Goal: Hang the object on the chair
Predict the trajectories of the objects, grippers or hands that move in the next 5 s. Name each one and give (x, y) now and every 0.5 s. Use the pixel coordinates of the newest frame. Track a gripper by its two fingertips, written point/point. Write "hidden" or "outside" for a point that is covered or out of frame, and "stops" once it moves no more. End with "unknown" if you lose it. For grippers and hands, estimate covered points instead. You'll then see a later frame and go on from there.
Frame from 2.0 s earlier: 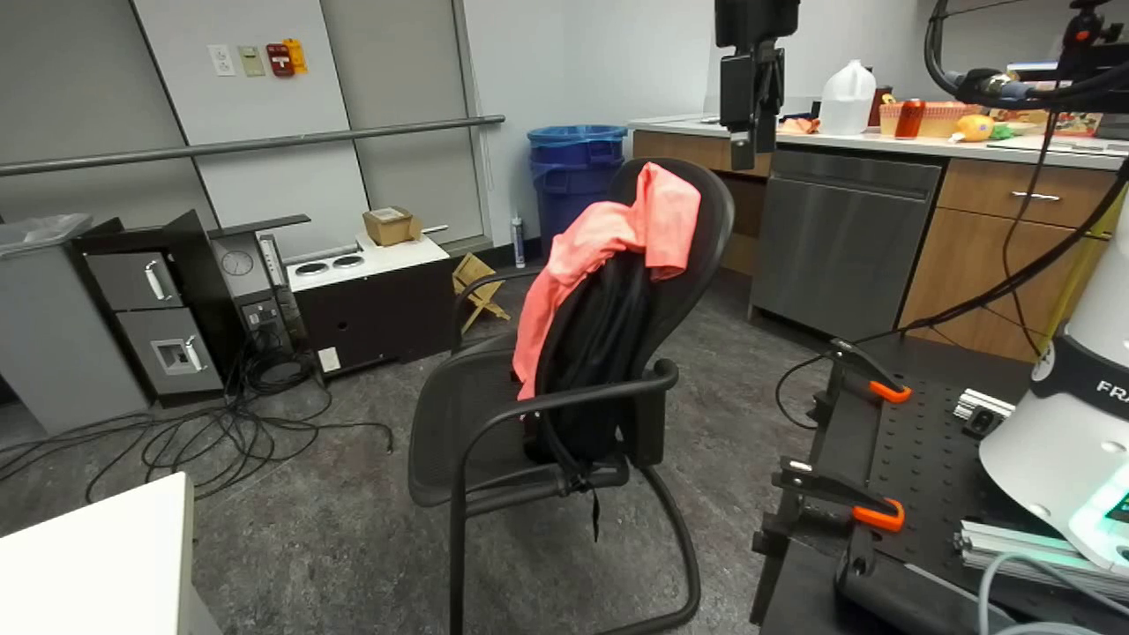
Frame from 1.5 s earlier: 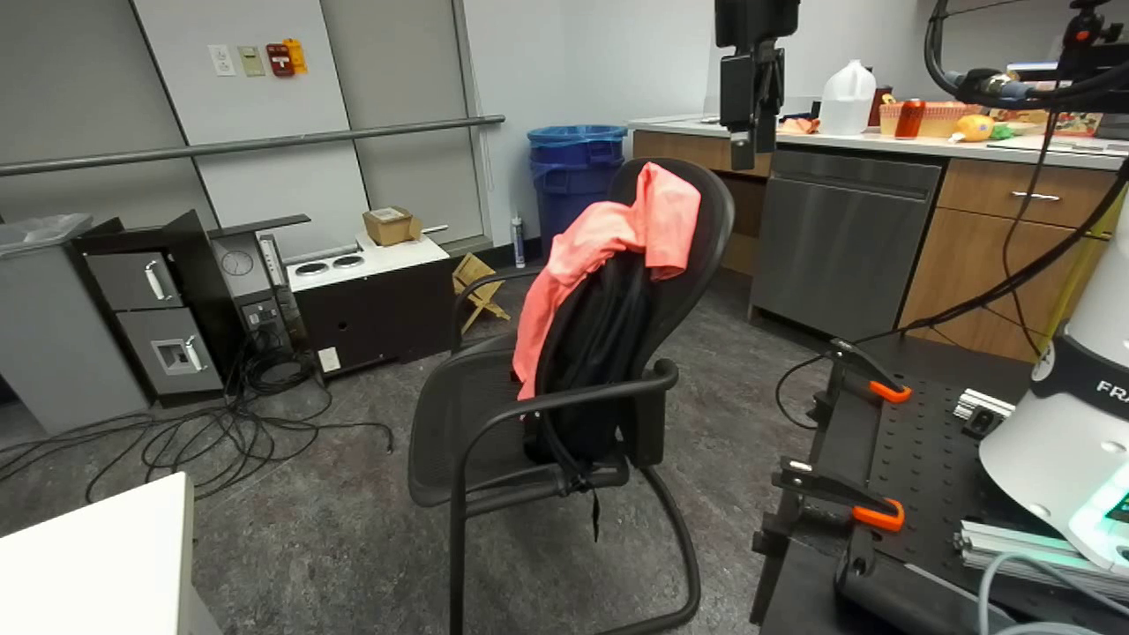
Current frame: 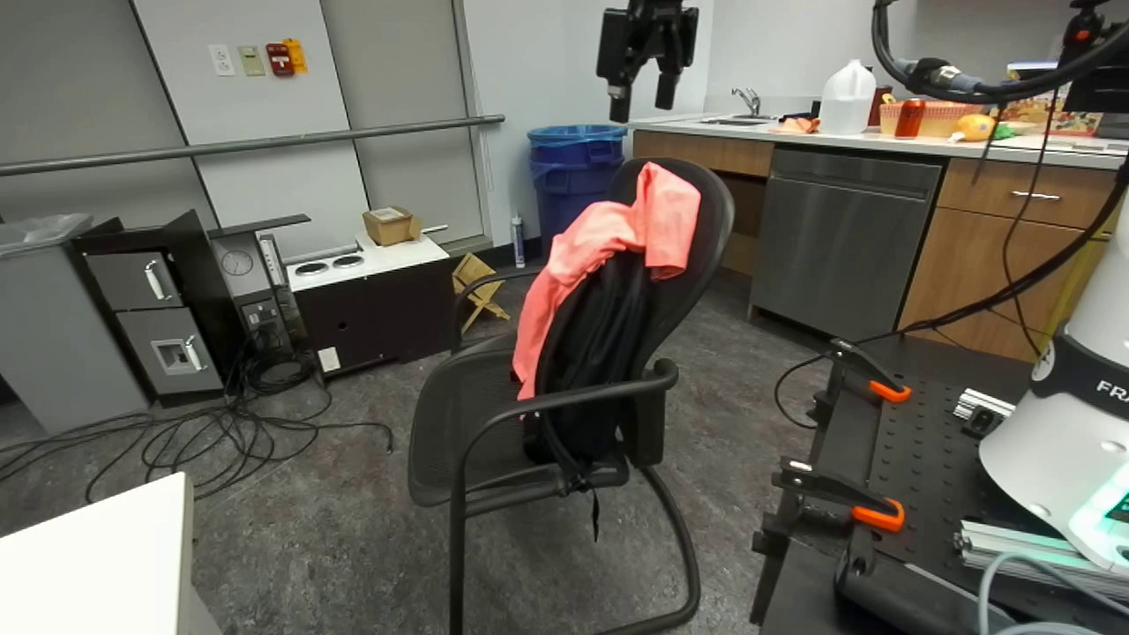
gripper: (659, 106)/(618, 119) (612, 100)/(567, 111) (630, 97)/(585, 109) (677, 97)/(633, 108) (629, 149)/(584, 161) (630, 146)/(585, 158) (662, 151)/(619, 165) (684, 167)/(643, 182) (675, 177)/(648, 187) (665, 183)/(662, 184) (644, 175)/(642, 175)

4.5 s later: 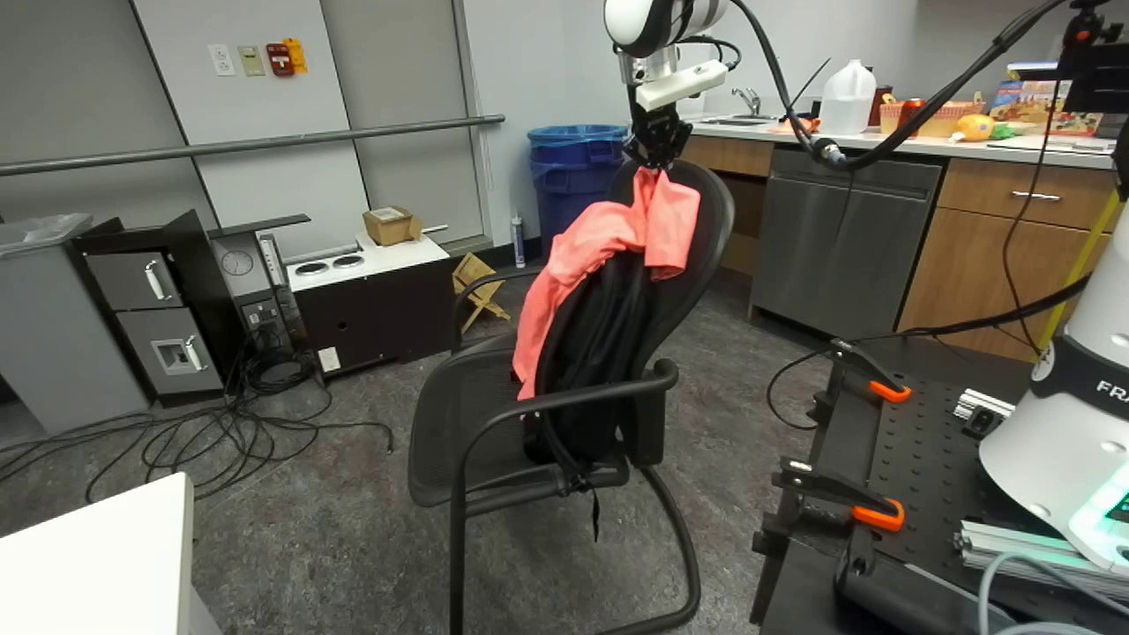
coral pink cloth: (602, 245) (597, 245) (596, 246) (596, 247) (596, 247) (596, 247) (599, 236) (602, 224) (604, 220) (602, 231) (600, 238)
gripper: (666, 183)/(662, 185) (645, 175)/(643, 175) (645, 175)/(644, 176) (643, 185)/(641, 186) (643, 185)/(641, 186) (642, 183)/(640, 184) (646, 113)/(644, 114) (663, 89)/(661, 90) (676, 91)/(674, 92) (659, 121)/(656, 122) (660, 120)/(658, 121)

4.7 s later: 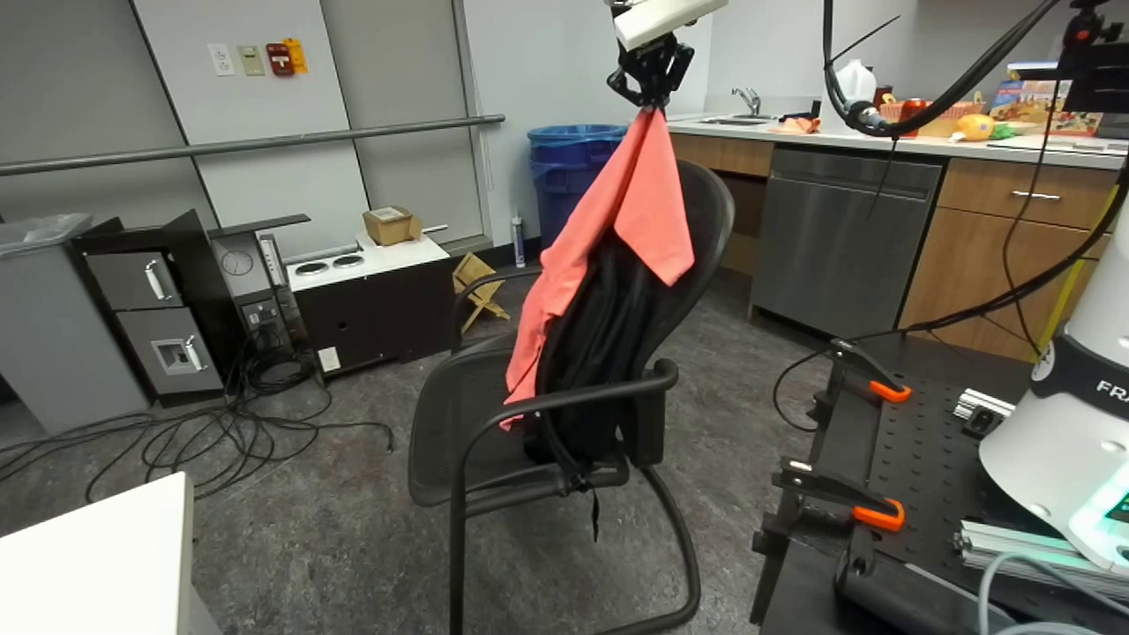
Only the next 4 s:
coral pink cloth: (600, 238) (601, 236) (621, 210) (652, 192) (661, 195) (642, 213) stops
gripper: (660, 120)/(658, 121) (661, 119)/(658, 120) (699, 77)/(696, 78) (748, 52)/(746, 53) (770, 58)/(762, 63) (795, 35)/(758, 54) outside/(770, 15) outside outside

